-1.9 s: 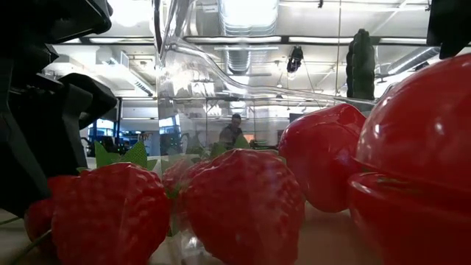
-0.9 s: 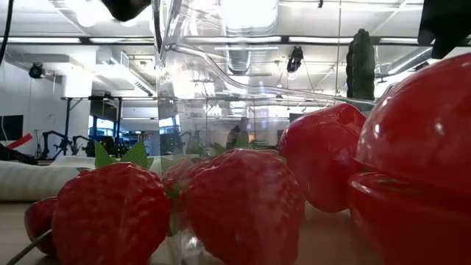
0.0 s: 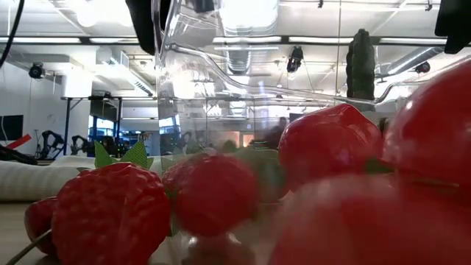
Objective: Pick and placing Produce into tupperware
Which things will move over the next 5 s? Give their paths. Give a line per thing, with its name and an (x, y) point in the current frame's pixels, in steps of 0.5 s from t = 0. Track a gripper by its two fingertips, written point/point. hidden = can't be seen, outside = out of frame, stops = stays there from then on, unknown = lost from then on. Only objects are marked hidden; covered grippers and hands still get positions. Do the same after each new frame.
bright red cherry: (346, 241) (329, 243) stops
robot's left gripper: outside outside (146, 11)/outside (103, 75)/(97, 60) (76, 88)/(68, 74) (69, 86)/(60, 72) stops
robot's right gripper: (442, 37)/(450, 52) outside outside (460, 124)/(470, 132) (441, 152)/(455, 160) (404, 159)/(425, 168) (398, 180)/(421, 188) (396, 178)/(418, 185) (387, 179)/(404, 183) (389, 179)/(399, 182) (387, 175)/(392, 177)

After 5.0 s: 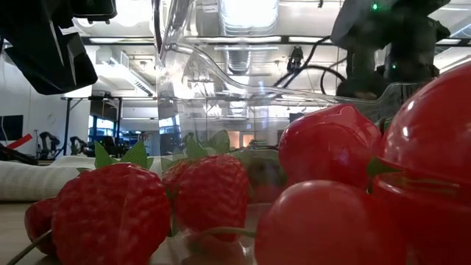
robot's left gripper: (67, 85)/(57, 71) (76, 84)/(68, 70) (85, 81)/(78, 66) (83, 83)/(75, 69) (107, 64)/(93, 53) (113, 78)/(95, 60) (108, 130)/(86, 117) (116, 137)/(72, 109) (142, 131)/(89, 115) (129, 150)/(80, 141) (140, 157)/(93, 150)
robot's right gripper: (387, 175)/(392, 177) (324, 56)/(327, 62) (450, 23)/(448, 37) (382, 22)/(392, 59) (374, 32)/(388, 60) (377, 29)/(389, 58) (393, 39)/(402, 64) (388, 45)/(397, 69) (383, 51)/(392, 73) (380, 55)/(390, 75) (381, 57)/(392, 77)

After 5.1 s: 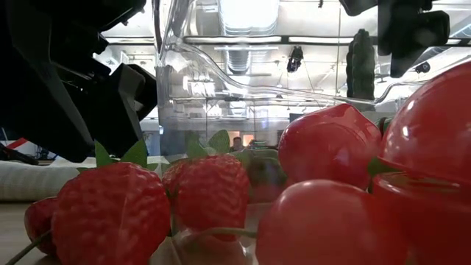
robot's left gripper: (140, 159)/(92, 154) (143, 162)/(97, 159) (140, 179)/(87, 182) (156, 171)/(103, 175) (161, 177)/(109, 182) (151, 190)/(97, 201) (145, 196)/(101, 207) (147, 196)/(110, 205) (143, 92)/(118, 85) outside outside
robot's right gripper: (382, 58)/(392, 77) (384, 60)/(394, 79) (384, 61)/(394, 79) (385, 63)/(395, 81) (387, 66)/(397, 83) (388, 68)/(398, 85) (388, 69)/(398, 85) (388, 69)/(399, 85) (390, 73)/(400, 87) (399, 67)/(411, 77) (430, 31)/(441, 49)

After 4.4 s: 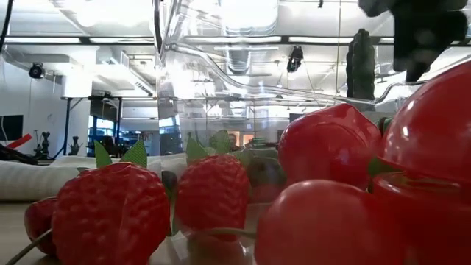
dark red cherry: (52, 227) (52, 227) (52, 227) (52, 227) (52, 227) (52, 227) (52, 227) (52, 227) (55, 226) (71, 225) (76, 217)
robot's left gripper: outside outside outside outside (133, 53)/(94, 9) outside (92, 103)/outside (104, 188)/outside (94, 215)/outside (105, 210)/(54, 229) (99, 229)/(49, 254)
robot's right gripper: (398, 72)/(408, 82) (421, 36)/(432, 52) (455, 27)/(467, 48) (440, 27)/(452, 47) (435, 29)/(448, 48) (435, 31)/(449, 50) (436, 30)/(451, 49) (437, 34)/(451, 52) (437, 35)/(452, 54) (438, 41)/(452, 59) (438, 42)/(452, 60)

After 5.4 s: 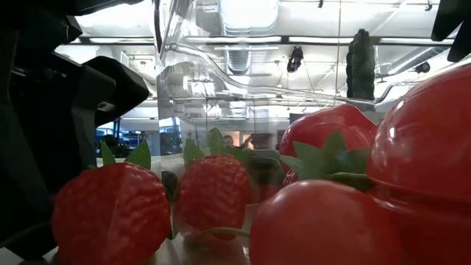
dark red cherry: (75, 212) (127, 46) hidden (265, 191) stops
robot's left gripper: (88, 232)/(58, 246) (114, 64)/(100, 55) outside outside (209, 41)/outside (175, 89)/(166, 82) (206, 115)/(212, 109) (255, 91)/(263, 76) (251, 120)/(263, 109) (205, 130)/(216, 122) (169, 124)/(173, 111)
robot's right gripper: (437, 42)/(452, 60) (437, 42)/(453, 59) (436, 40)/(452, 58) (436, 40)/(453, 59) (436, 42)/(453, 61) (411, 56)/(435, 71) (377, 59)/(403, 72) (367, 65)/(397, 77) (379, 72)/(408, 80) (373, 87)/(396, 93) (343, 97)/(369, 111)

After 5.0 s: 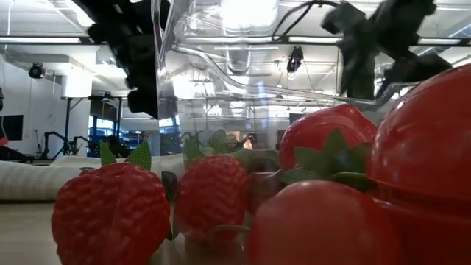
robot's left gripper: (169, 124)/(173, 111) (155, 127)/(151, 112) (136, 185)/(133, 178) (119, 172)/(115, 172) (141, 128)/(138, 121) (126, 59)/(112, 50) (59, 0)/outside outside (93, 110)/(34, 58) (120, 141)/(76, 99) (120, 153)/(52, 93)
robot's right gripper: (343, 97)/(369, 111) (314, 72)/(341, 86) (313, 73)/(340, 87) (325, 79)/(352, 90) (323, 78)/(350, 90) (339, 66)/(364, 82) (392, 42)/(410, 65) (417, 30)/(432, 58) (424, 30)/(436, 58) (431, 43)/(441, 65) (434, 46)/(442, 67)

